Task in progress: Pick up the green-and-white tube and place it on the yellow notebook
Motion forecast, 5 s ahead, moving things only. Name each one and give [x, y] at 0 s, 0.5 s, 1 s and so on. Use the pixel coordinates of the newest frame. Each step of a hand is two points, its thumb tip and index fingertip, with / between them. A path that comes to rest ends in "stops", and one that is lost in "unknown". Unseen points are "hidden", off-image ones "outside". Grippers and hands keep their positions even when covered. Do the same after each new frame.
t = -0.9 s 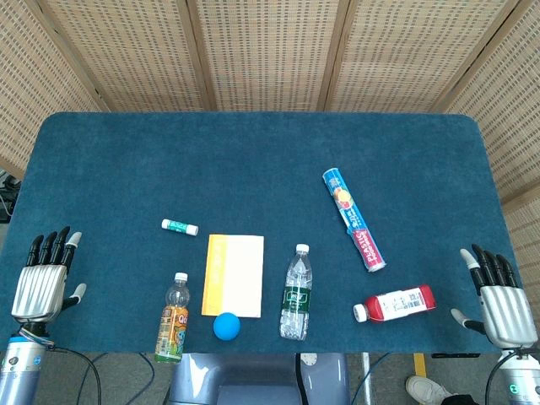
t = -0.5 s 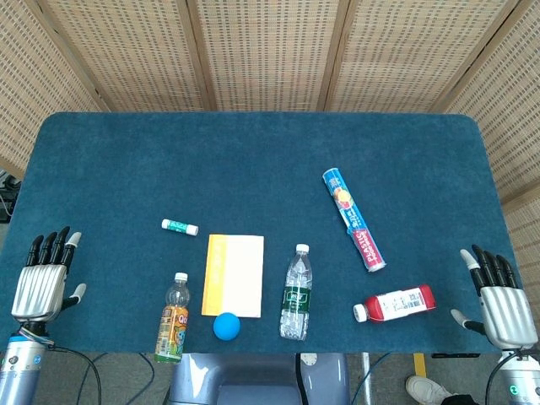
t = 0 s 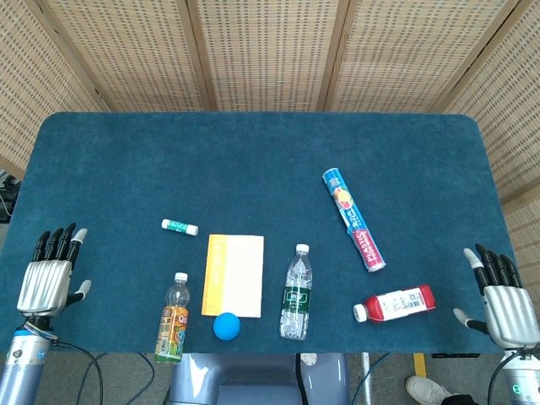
green-and-white tube: [180, 227] [180, 227] [180, 227] [180, 227] [180, 227] [178, 231] [182, 226] [200, 221] [220, 225] [232, 227] [232, 228]
left robot hand: [89, 282]/[85, 230] [118, 256]/[124, 210] [149, 231]/[156, 197] [167, 234]/[174, 204] [177, 239]/[185, 212] [178, 241]/[186, 219] [184, 236]/[191, 214] [201, 231]/[209, 210] [221, 234]/[229, 213] [233, 236]/[242, 215] [233, 237]/[241, 217]
right robot hand: [456, 311]/[466, 250] [455, 311]/[465, 250] [459, 308]/[470, 247] [461, 307]/[473, 247] [462, 306]/[475, 246] [462, 306]/[475, 246] [462, 306]/[475, 246] [463, 305]/[477, 245] stops

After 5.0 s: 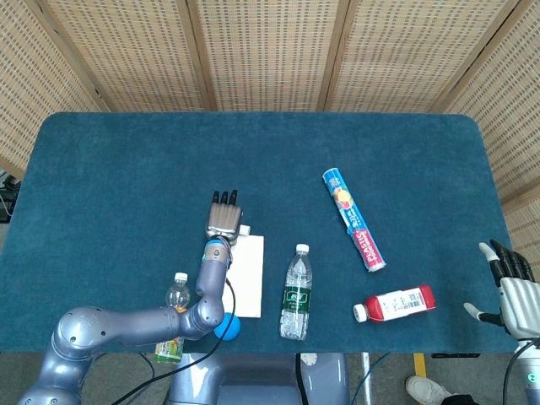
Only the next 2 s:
left robot hand: [233, 237]/[240, 217] [235, 238]/[243, 214] [240, 233]/[247, 202] [220, 228]/[226, 186] [151, 251]/[152, 201]

